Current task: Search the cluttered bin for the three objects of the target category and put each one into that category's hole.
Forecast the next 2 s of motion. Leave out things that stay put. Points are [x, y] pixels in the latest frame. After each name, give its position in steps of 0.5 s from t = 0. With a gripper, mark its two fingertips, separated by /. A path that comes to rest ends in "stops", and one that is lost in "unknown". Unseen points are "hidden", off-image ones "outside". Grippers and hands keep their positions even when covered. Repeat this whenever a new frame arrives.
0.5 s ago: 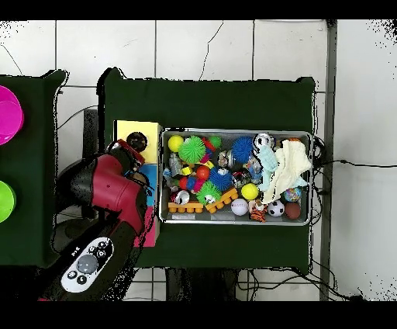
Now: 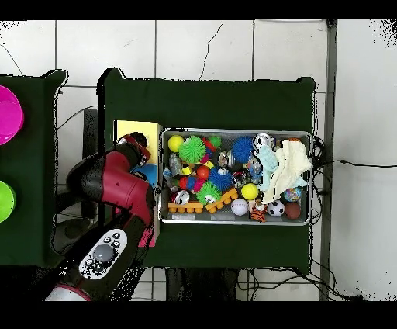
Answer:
gripper: [148, 138]/[148, 138] [150, 135]/[150, 135] [142, 140]/[142, 140] [135, 140]/[135, 140] [142, 140]/[142, 140]

